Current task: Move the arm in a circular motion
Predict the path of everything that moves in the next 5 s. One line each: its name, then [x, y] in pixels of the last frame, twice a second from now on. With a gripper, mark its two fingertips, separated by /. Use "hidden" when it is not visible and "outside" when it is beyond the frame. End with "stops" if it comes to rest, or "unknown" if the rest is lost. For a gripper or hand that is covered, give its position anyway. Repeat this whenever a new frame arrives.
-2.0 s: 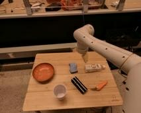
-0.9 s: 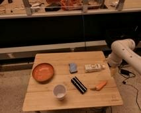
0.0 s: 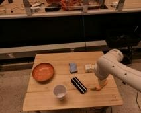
robot's right gripper: [100, 87]/[90, 72] [83, 82]/[71, 70] [76, 73]/[63, 64] [83, 64]/[71, 55] [96, 61]/[85, 51] [109, 68]/[99, 57] [115, 81]/[104, 68] [105, 90]/[94, 75] [89, 85]/[77, 72] [79, 71]/[67, 62] [84, 60]/[72, 52]

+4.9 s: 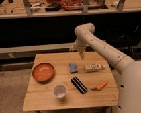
robot's right gripper: [82, 61]/[70, 53] [94, 61]/[84, 52] [103, 67]/[94, 57] [105, 74]/[95, 63] [103, 89]/[93, 74] [93, 95]/[82, 79] [88, 86]/[76, 72] [80, 69]/[68, 60] [83, 64]/[72, 55] [96, 66]/[87, 56] [109, 73]/[101, 61]

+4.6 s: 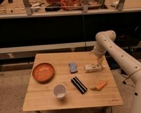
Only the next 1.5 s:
robot's right gripper: [99, 67]/[90, 57] [112, 75]/[104, 63] [117, 85]/[107, 71] [106, 88]/[96, 74]

